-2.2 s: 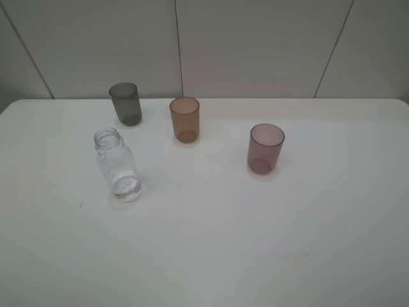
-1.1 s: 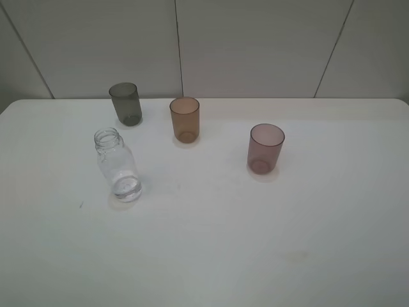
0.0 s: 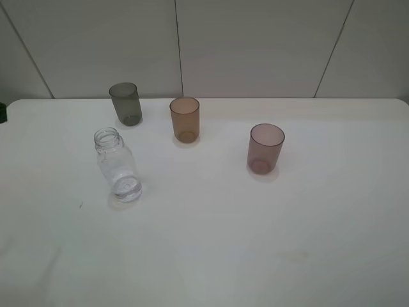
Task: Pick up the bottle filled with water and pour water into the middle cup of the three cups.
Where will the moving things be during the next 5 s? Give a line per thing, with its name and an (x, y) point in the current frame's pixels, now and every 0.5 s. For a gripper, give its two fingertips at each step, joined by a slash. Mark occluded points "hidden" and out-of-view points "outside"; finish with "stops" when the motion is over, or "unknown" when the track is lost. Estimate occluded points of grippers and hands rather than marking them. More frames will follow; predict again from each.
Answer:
clear plastic bottle: (118, 166) (118, 166) (118, 166) (118, 166) (118, 166) (118, 166) (118, 166) (119, 165) (121, 164) (123, 163) (127, 161)
black robot gripper: (6, 113)/(0, 106) (67, 147)/(41, 135) (117, 177)/(78, 161) (128, 179)/(90, 162) (127, 177)/(91, 162) (136, 188)/(101, 173) (138, 177)/(104, 162) (141, 166)/(106, 153) (144, 160)/(109, 148) (147, 169)/(113, 156) (149, 166)/(118, 155)

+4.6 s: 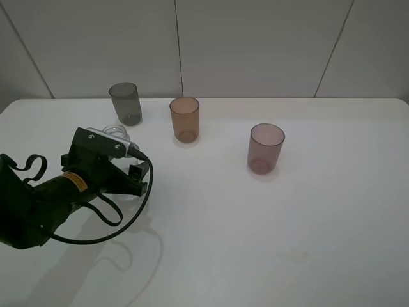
clear plastic bottle: (125, 162) (128, 160) (130, 159) (126, 146) (128, 113) (139, 85) (134, 77) (127, 88) (125, 84) (120, 95) (122, 93)
black robot gripper: (149, 165)/(115, 153) (149, 166)/(118, 156) (150, 166)/(120, 157) (148, 154)/(117, 146) (152, 126)/(121, 116) (161, 103)/(131, 89) (152, 95)/(127, 81) (139, 108)/(123, 90) (132, 105)/(121, 84) (125, 118)/(117, 96) (125, 117)/(119, 95)

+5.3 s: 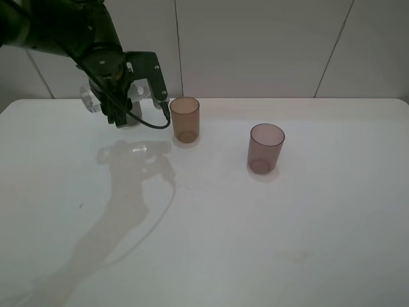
clear plastic bottle: (123, 92) (129, 91) (133, 90) (135, 88) (135, 85) (134, 82) (134, 80) (134, 78) (133, 77) stops
black robot gripper: (126, 116)/(121, 94) (131, 115)/(126, 93) (133, 115)/(130, 92) (133, 114)/(132, 91) (129, 109)/(131, 86) (127, 106)/(131, 84) (126, 105)/(131, 82) (124, 103)/(131, 80) (122, 101)/(130, 79) stops

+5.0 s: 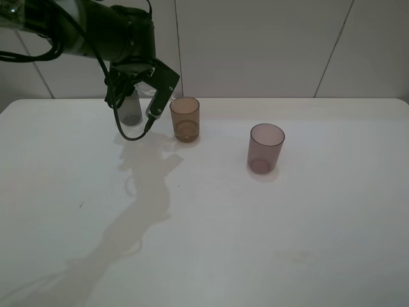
clear plastic bottle: (134, 74) (134, 73) (141, 70) (141, 56) (125, 93) (120, 102) (127, 108) (129, 118) (135, 125) (143, 128) (142, 126)
black robot gripper: (120, 98)/(131, 77) (119, 98)/(131, 76) (130, 97)/(137, 73) (167, 76)/(132, 61) (158, 106)/(119, 98) (146, 116)/(114, 107) (146, 123)/(118, 111) (149, 133)/(121, 120) (151, 140)/(123, 125) (150, 142)/(124, 126) (153, 143)/(120, 123)

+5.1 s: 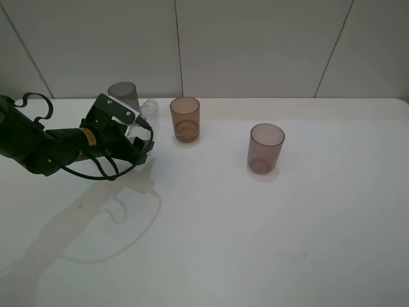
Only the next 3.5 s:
clear plastic bottle: (142, 126) (148, 127) (151, 127) (148, 127) stops
black robot gripper: (154, 143)/(119, 123) (152, 135)/(115, 113) (126, 106)/(87, 88) (96, 80)/(54, 67) outside outside outside outside

